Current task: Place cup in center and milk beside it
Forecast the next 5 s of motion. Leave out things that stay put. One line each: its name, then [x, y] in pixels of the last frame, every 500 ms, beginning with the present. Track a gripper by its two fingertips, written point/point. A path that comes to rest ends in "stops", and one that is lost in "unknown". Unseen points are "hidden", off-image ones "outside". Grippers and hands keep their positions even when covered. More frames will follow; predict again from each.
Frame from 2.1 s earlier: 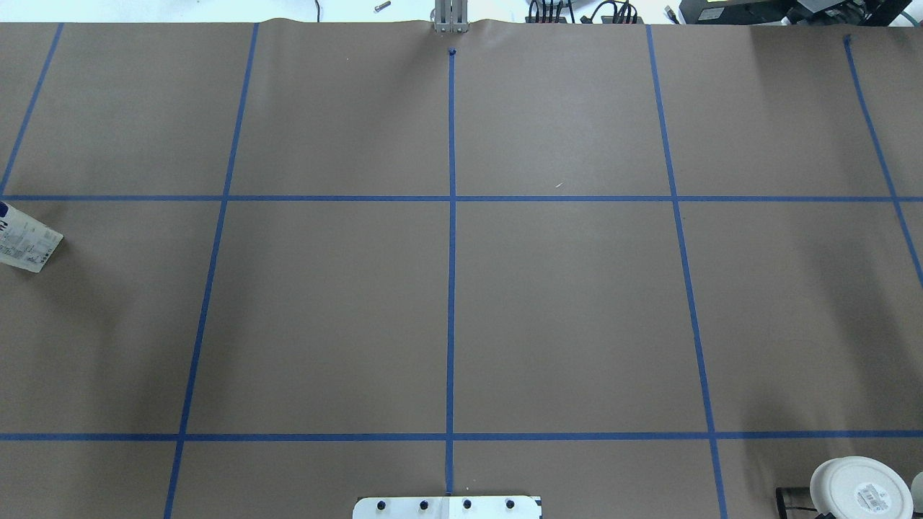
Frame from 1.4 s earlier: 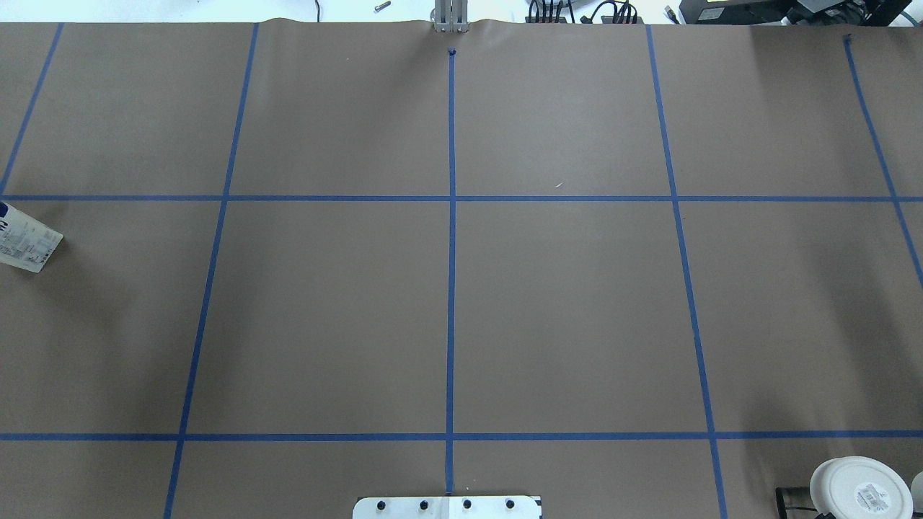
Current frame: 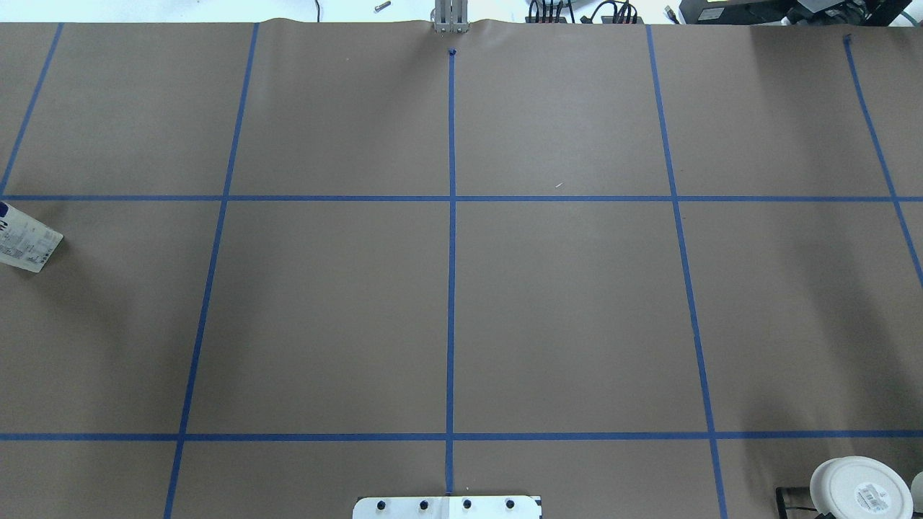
white mug: hidden hidden hidden hidden hidden hidden hidden hidden [879, 168] [743, 134] [582, 173]
right gripper: outside outside outside outside outside outside outside outside outside [739, 123]/[752, 119] [566, 155]/[580, 155]

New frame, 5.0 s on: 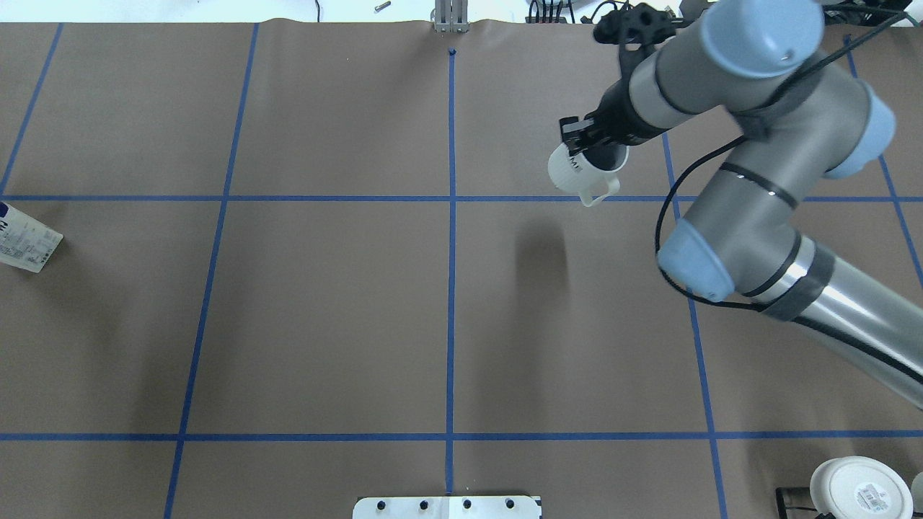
white mug: [587, 169] [536, 218] [489, 264] hidden hidden [450, 287] stops
right gripper: [571, 150]/[586, 150] [514, 202]/[527, 202] [459, 250]/[471, 250] [428, 260]/[438, 260] [419, 266]/[429, 266] [411, 272]/[438, 272] [371, 247]/[427, 247] [454, 165]/[522, 162] [638, 102]/[699, 92] outside outside

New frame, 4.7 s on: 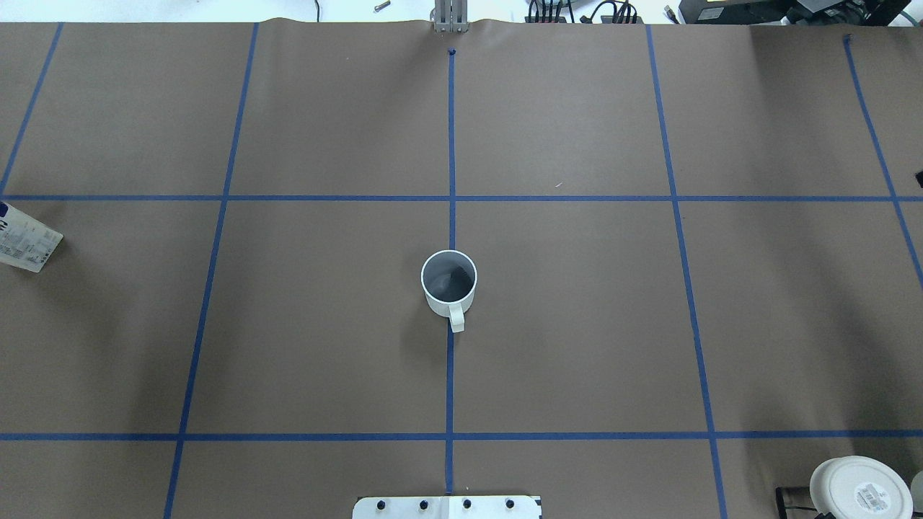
blue and white milk carton: [25, 238] [25, 238] [25, 238] [25, 238] [25, 238] [25, 238] [25, 238] [25, 238] [25, 238] [25, 236] [40, 216]

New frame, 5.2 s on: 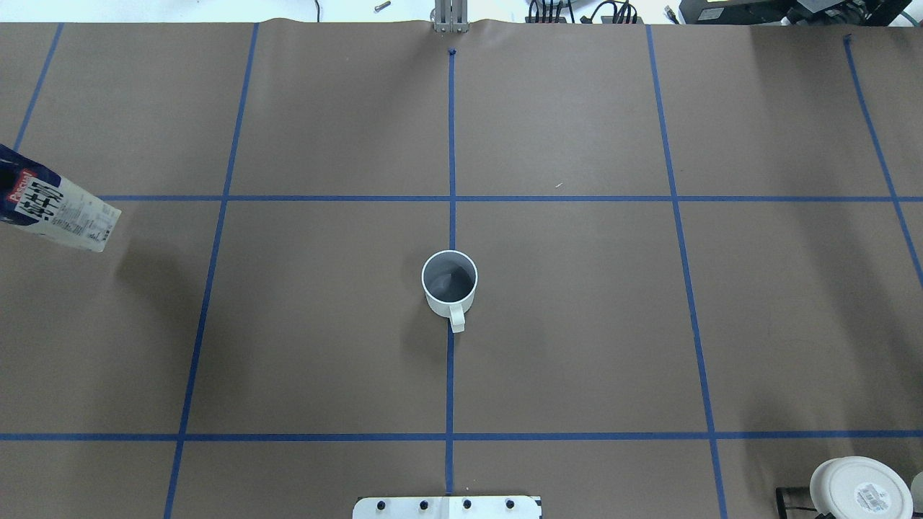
blue and white milk carton: [50, 203] [159, 199] [249, 224] [337, 252] [389, 270] stops
left gripper: outside [151, 177]/[115, 180] [246, 201]/[204, 205] [352, 227]/[303, 233] [415, 244]/[358, 251] [415, 240]/[347, 246] [303, 200]/[236, 196] [116, 167]/[56, 152] outside outside outside

